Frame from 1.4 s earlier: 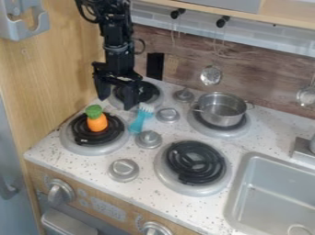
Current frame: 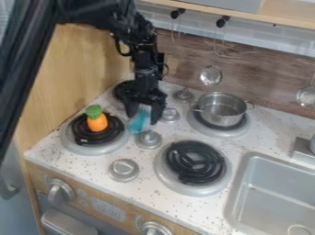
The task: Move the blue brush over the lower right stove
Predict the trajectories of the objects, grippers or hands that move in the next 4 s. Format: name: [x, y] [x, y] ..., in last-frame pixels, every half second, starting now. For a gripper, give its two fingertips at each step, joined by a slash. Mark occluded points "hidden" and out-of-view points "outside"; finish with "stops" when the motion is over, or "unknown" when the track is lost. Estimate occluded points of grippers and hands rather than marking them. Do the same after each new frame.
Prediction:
blue brush: [141, 118] [143, 117] [144, 118] [147, 112] [154, 114] [167, 132] [181, 150] [188, 158] [188, 158]
black robot gripper: [130, 117]/[153, 124] [135, 121]/[156, 128] [137, 122]/[152, 128] [140, 117]/[151, 121] [147, 118]/[157, 122] [159, 136]/[170, 141] [171, 155]/[182, 161] [172, 158]/[187, 165] [154, 131]/[179, 142]

